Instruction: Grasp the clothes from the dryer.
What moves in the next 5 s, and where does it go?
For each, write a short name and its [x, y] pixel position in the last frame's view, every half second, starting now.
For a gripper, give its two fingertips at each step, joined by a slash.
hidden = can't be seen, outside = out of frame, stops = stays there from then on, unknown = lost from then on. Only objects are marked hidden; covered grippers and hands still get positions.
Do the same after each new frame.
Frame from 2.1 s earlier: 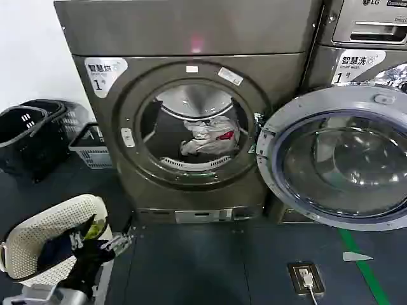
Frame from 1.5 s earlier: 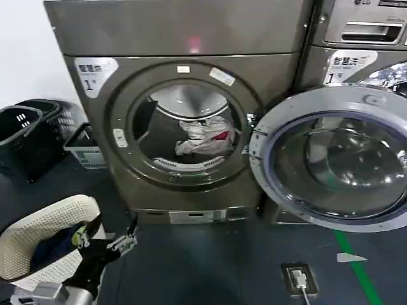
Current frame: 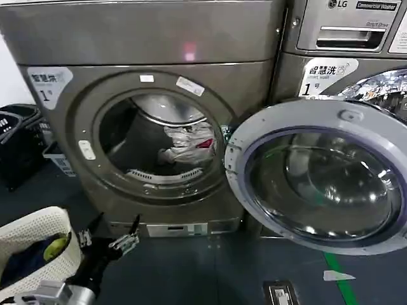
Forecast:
gray and red garment: [190, 145] [188, 154] [186, 165] [184, 181] [182, 195] stops
left gripper: [103, 212]/[139, 214] [107, 208]/[142, 213] [108, 209]/[143, 213] [107, 210]/[142, 214] [106, 209]/[141, 214] [114, 197]/[146, 201] [123, 182]/[151, 186] [132, 170]/[158, 173] [142, 162]/[166, 165] [150, 154]/[174, 157] [156, 154]/[178, 156]

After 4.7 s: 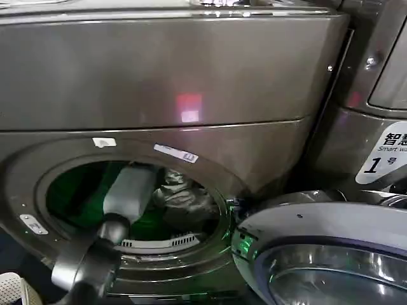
gray and red garment: [182, 198] [182, 198] [182, 198] [182, 198] [182, 199] [182, 199] [182, 197] [183, 193] [180, 183] [169, 175] [161, 174]
left gripper: [152, 151]/[175, 154] [158, 156]/[179, 157] [167, 176]/[186, 172] [179, 199]/[195, 187] [178, 208]/[196, 197] [176, 207]/[188, 199] [175, 203]/[183, 197] [174, 194]/[179, 191] [170, 172]/[174, 171] [160, 161]/[164, 161] [152, 159]/[156, 159]

